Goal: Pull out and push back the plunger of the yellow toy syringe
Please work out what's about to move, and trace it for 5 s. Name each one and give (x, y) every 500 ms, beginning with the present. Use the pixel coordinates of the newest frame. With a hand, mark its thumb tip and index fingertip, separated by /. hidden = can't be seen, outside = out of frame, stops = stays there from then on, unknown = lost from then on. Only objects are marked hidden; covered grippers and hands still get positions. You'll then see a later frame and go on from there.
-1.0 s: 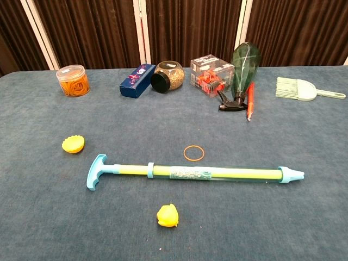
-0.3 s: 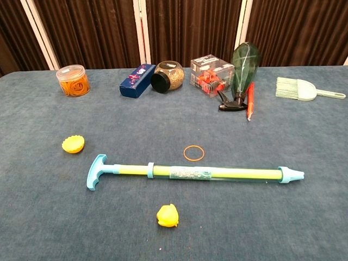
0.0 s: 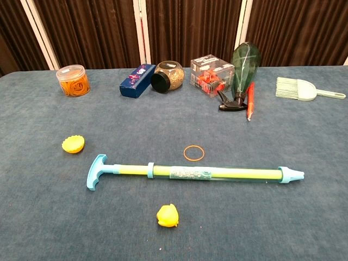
yellow and blue toy syringe: (194, 173) (194, 173) (194, 173) (194, 173) (194, 173) (190, 175) (193, 171) (204, 161) (217, 154) (223, 150) (231, 145)
left robot hand: outside outside outside outside outside outside outside (27, 162)/(43, 124) (102, 167)/(114, 134) (127, 169)/(135, 139) (135, 166)/(141, 147)
right robot hand: outside outside (327, 192)/(321, 162) (293, 185)/(290, 157) (271, 189)/(270, 165) (265, 187)/(264, 170) (267, 179)/(266, 163) (276, 166)/(275, 148) (287, 158)/(286, 139) (291, 155)/(291, 137) (299, 150)/(299, 132)

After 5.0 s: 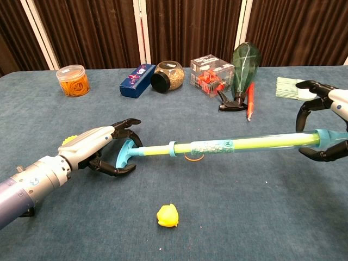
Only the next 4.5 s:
yellow and blue toy syringe: (231, 145) (231, 134) (223, 115) (208, 112) (203, 111) (205, 123) (206, 141) (204, 157) (201, 168) (201, 168)
left robot hand: (135, 166)/(141, 147) (126, 153)/(132, 135) (96, 134)/(102, 114) (50, 136)/(56, 114) (32, 136)/(39, 114) (35, 144)/(42, 123) (38, 163)/(49, 130) (40, 175)/(59, 125) (30, 153)/(30, 94) outside
right robot hand: (299, 150)/(299, 132) (311, 139)/(310, 120) (337, 121)/(338, 103) outside outside outside outside outside outside outside

